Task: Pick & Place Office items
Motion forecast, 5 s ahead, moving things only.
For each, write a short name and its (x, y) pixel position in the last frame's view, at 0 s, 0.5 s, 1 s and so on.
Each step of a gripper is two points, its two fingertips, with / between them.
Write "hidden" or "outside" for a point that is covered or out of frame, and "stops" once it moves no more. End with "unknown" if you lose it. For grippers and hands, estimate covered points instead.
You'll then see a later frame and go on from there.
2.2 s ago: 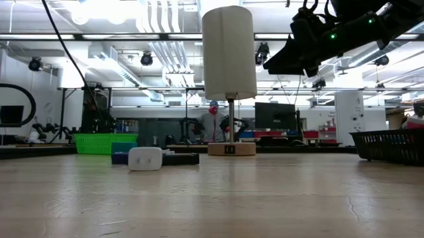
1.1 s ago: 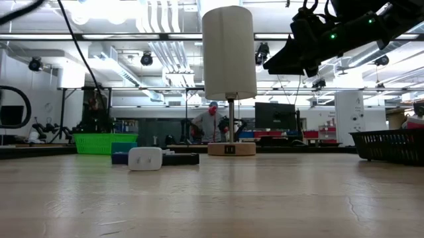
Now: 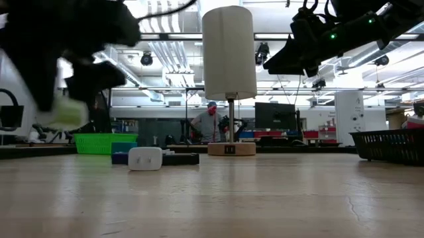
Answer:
small white and green roll: (62, 113) (151, 81) (174, 84) (192, 91) (214, 77) (236, 60) (246, 59) (246, 65) (234, 70) (233, 67) (226, 57)
robot's left gripper: (85, 121)/(52, 109) (159, 91)/(149, 78) (182, 93)/(182, 83) (190, 98)/(195, 89) (197, 98)/(203, 89) (233, 68)/(239, 54) (250, 61)/(252, 55) (239, 69)/(244, 66) (229, 70)/(236, 69) (234, 72)/(236, 65) (228, 61)/(224, 54)

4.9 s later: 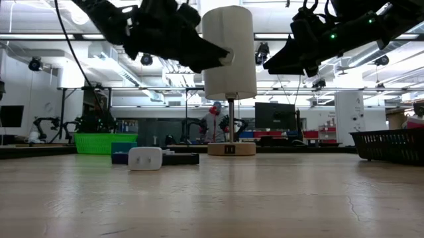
robot's right gripper: (263, 68)/(268, 72) (263, 68)/(268, 72) (263, 68)/(268, 72) (263, 67)/(268, 72) (260, 60)/(267, 73) (246, 55)/(250, 73) (234, 52)/(237, 71) (215, 50)/(218, 68) (217, 53)/(219, 65) stops

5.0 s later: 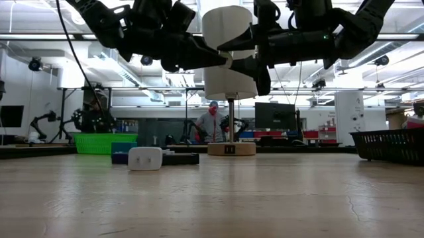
robot's left gripper: (229, 58)/(226, 60) (229, 58)/(227, 58) (228, 63)/(224, 64) (227, 65)/(223, 66) (228, 63)/(224, 64) (229, 61)/(226, 58) (230, 59)/(229, 50) (230, 60)/(228, 51) (216, 62)/(211, 55) (190, 41)/(182, 31) (187, 32)/(179, 21)

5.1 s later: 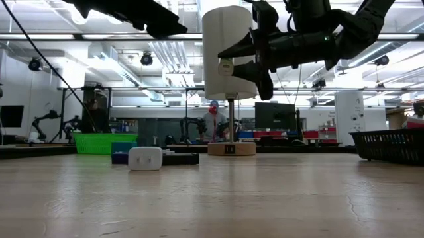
small white and green roll: (226, 67) (267, 65) (318, 83) (369, 100) (395, 118) (387, 121) (377, 124) hidden hidden hidden hidden
robot's right gripper: (217, 57)/(220, 70) (252, 62)/(258, 73) (335, 86)/(346, 88) (362, 106)/(375, 106) (387, 126)/(401, 123) (372, 131)/(386, 129) (361, 129)/(378, 128) (345, 112)/(364, 111) (299, 85)/(316, 89) (278, 61)/(288, 68) (286, 39)/(291, 50)

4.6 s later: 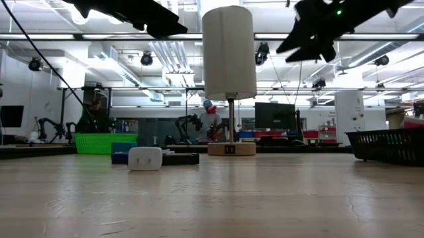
robot's left gripper: (187, 32)/(179, 21) (187, 32)/(179, 21) (187, 32)/(179, 21) (187, 32)/(179, 21) (187, 32)/(179, 21) (188, 32)/(179, 21) (187, 32)/(179, 21) (187, 32)/(179, 21) (184, 39)/(175, 26) (180, 46)/(171, 32) (178, 45)/(167, 25)
robot's right gripper: (277, 54)/(286, 62) (291, 29)/(294, 41) (296, 31)/(298, 42) (292, 38)/(295, 49) (288, 48)/(291, 57) (284, 62)/(288, 70) (283, 66)/(287, 74) stops

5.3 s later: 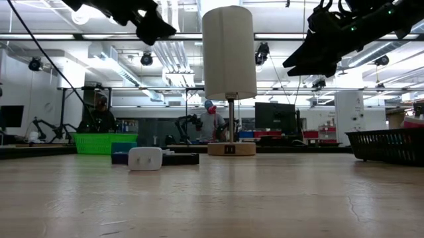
robot's left gripper: (176, 34)/(157, 10) (171, 20)/outside (175, 37)/(162, 12) (170, 56)/(179, 28) (135, 87)/(166, 65) (135, 98)/(179, 81) (131, 117)/(177, 101) (115, 150)/(170, 137) (118, 163)/(171, 151) (118, 164)/(166, 154) (124, 163)/(163, 155)

